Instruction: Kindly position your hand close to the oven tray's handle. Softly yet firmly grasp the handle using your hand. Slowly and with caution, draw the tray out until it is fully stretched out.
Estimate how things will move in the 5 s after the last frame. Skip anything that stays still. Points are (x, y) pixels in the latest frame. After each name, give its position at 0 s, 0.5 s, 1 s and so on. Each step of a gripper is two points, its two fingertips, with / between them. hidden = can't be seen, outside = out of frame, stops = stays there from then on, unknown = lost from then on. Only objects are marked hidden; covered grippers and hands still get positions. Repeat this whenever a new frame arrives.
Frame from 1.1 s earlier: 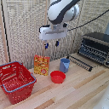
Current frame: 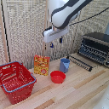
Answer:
gripper: (61, 42)/(54, 46) (67, 41)/(59, 47) (70, 42)/(63, 49) (73, 42)/(67, 50) (80, 41)/(75, 49) (87, 43)/(82, 50) (92, 43)/(87, 50) (96, 45)/(90, 52) (96, 47)/(91, 53) (95, 50)/(93, 51) (95, 49)/(94, 50)

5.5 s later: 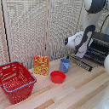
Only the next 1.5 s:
dark metal oven tray: (96, 50) (95, 50) (93, 51) (92, 51)
gripper: (93, 50)/(93, 50) (91, 50)/(91, 50) (90, 50)/(89, 51) (87, 51)/(87, 51)

